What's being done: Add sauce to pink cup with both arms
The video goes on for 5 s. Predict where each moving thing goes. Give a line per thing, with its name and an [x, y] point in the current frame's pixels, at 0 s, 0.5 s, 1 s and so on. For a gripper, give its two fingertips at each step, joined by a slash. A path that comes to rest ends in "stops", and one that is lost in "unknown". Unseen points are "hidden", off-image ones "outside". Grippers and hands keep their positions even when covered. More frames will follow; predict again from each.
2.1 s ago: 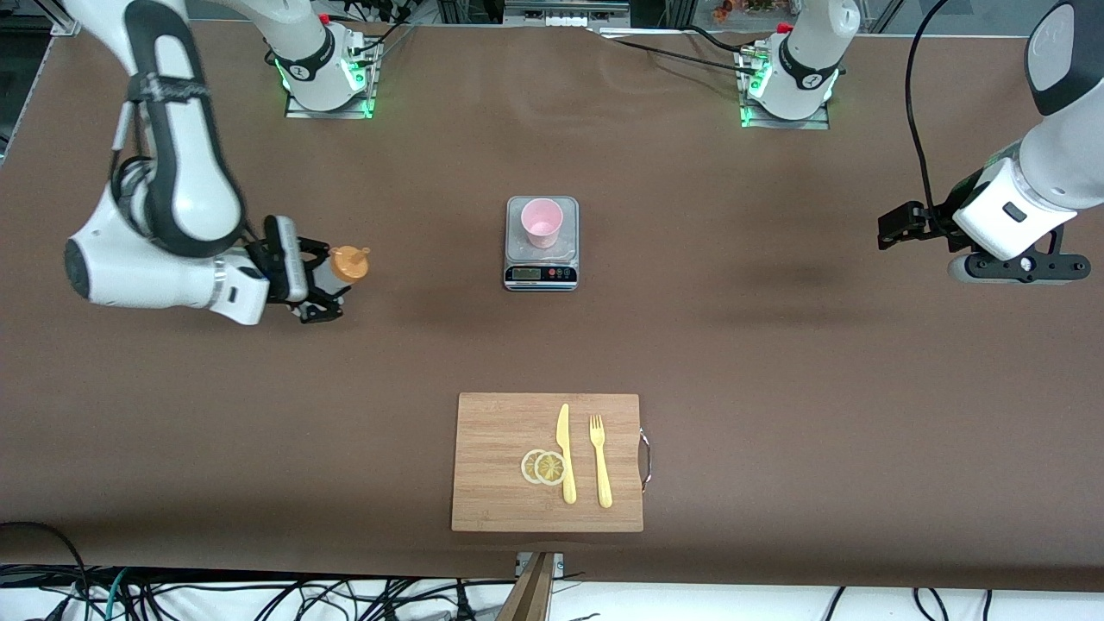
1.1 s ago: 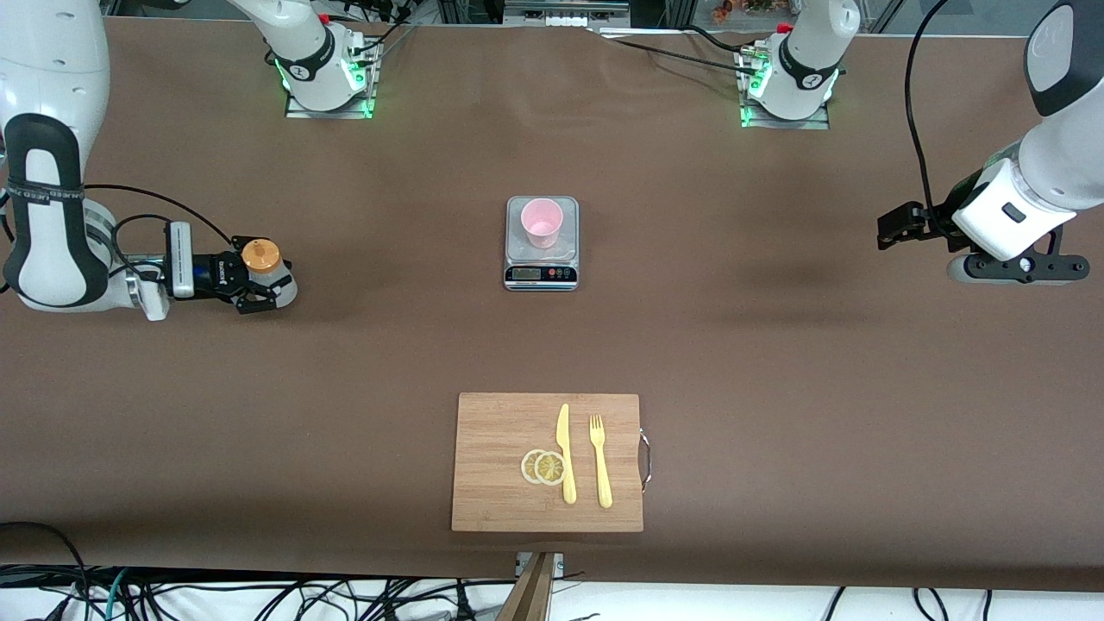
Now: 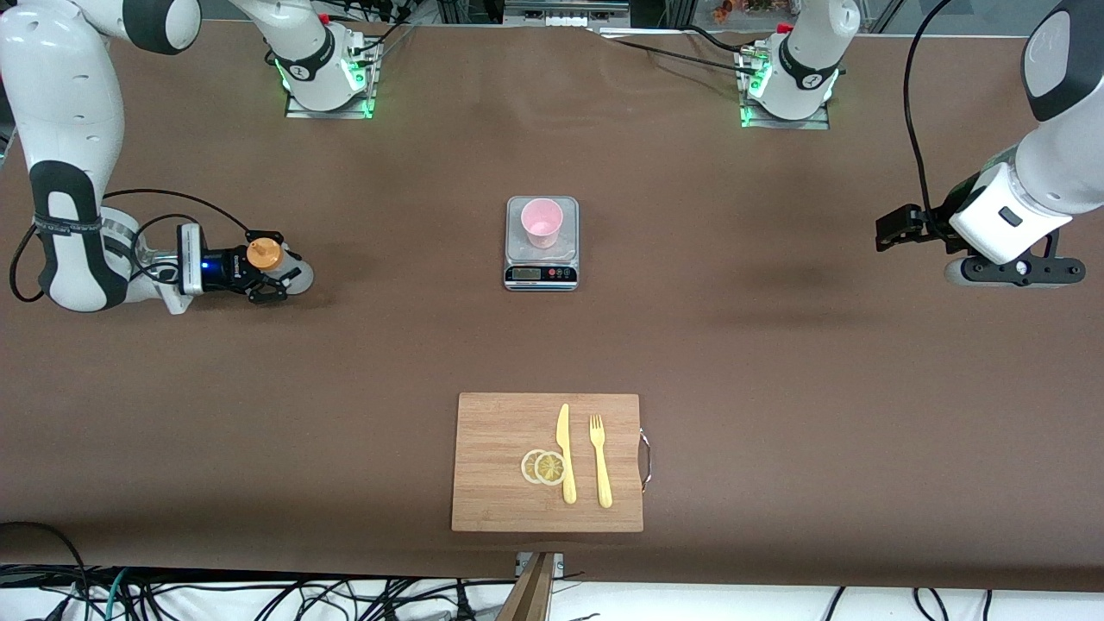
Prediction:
robot's right gripper: [307, 269]/[306, 256] [313, 271]/[311, 255] [302, 286]/[300, 243] [248, 300]/[252, 255] [212, 300]/[214, 252] [211, 335]/[206, 285] [213, 338]/[223, 301] [195, 291]/[237, 272] [178, 257]/[236, 248] [157, 256]/[218, 249] [119, 244]/[187, 239]

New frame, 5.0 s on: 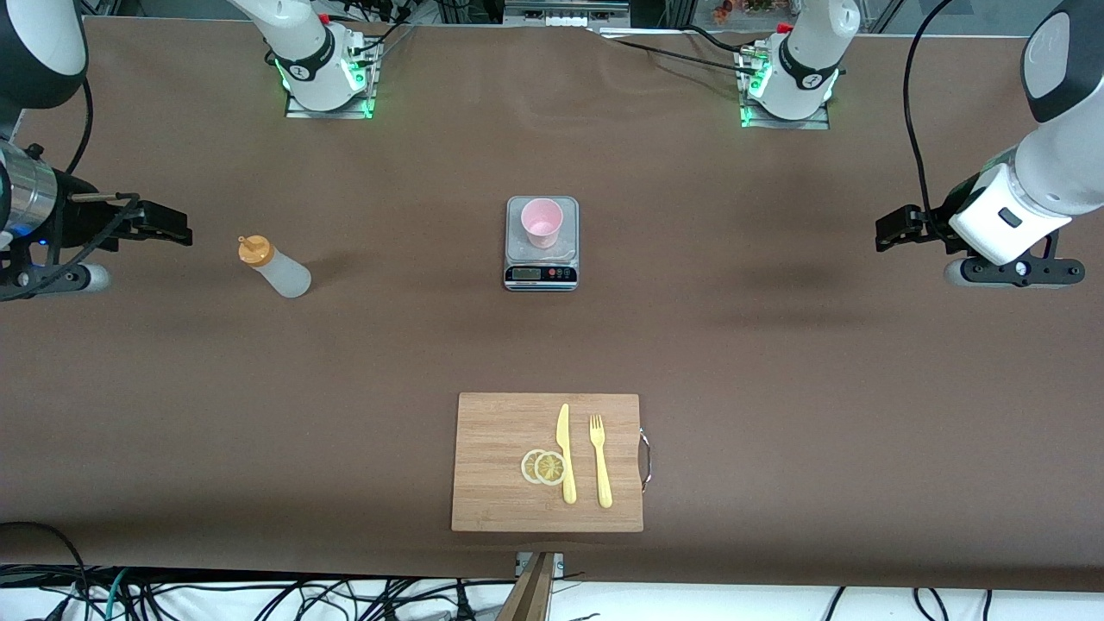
robot's right gripper: [118, 244]/[186, 239] [95, 234]/[166, 232] [84, 209]/[155, 208] [93, 202]/[163, 205] [96, 203]/[165, 206] [94, 203]/[164, 206] [94, 204]/[163, 206] [96, 206]/[165, 209] [93, 206]/[162, 210] stops

